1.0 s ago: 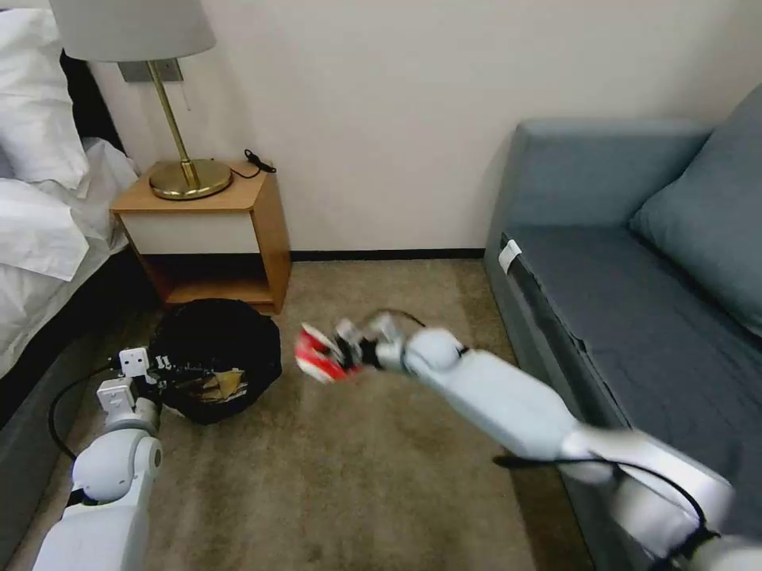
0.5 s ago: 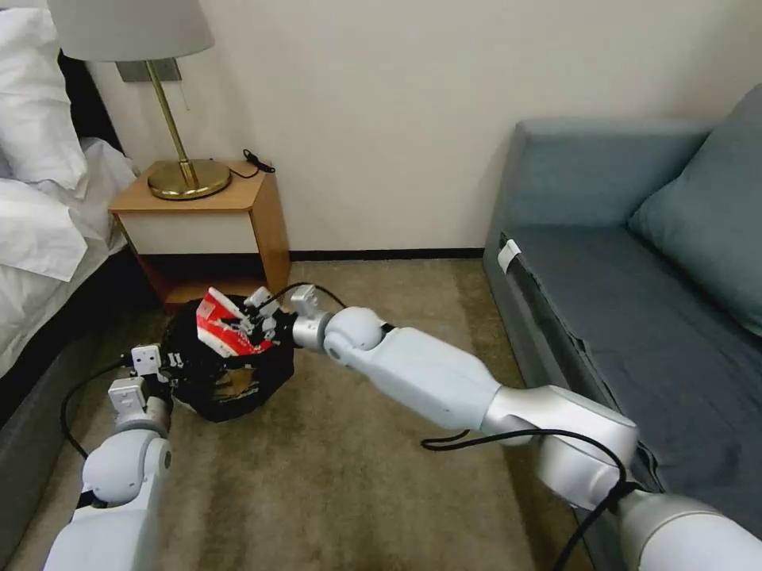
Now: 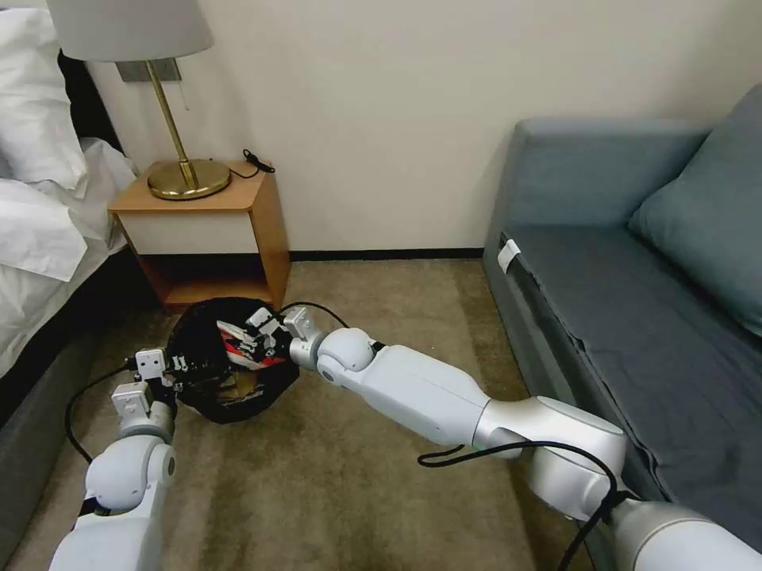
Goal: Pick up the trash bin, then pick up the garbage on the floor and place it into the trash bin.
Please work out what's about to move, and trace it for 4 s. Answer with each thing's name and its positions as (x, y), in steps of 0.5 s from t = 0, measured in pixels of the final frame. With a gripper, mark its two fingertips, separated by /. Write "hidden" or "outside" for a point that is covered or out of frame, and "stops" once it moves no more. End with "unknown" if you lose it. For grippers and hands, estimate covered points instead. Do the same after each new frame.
white trash bin with black liner: (232, 359) (221, 364) (208, 381) (203, 390) stops
red and white wrapper: (248, 345) (235, 368) (226, 383) (222, 387) stops
robot's left gripper: (175, 346)/(178, 346) (168, 350)/(170, 349) (157, 402)/(158, 401) (135, 404)/(151, 392) (97, 360)/(150, 349) (174, 317)/(228, 318) (196, 314)/(247, 317) stops
robot's right gripper: (241, 332)/(231, 342) (276, 300)/(248, 324) (336, 305)/(304, 329) (337, 318)/(305, 341) (359, 294)/(324, 307) (396, 288)/(363, 286) (400, 296)/(368, 290) stops

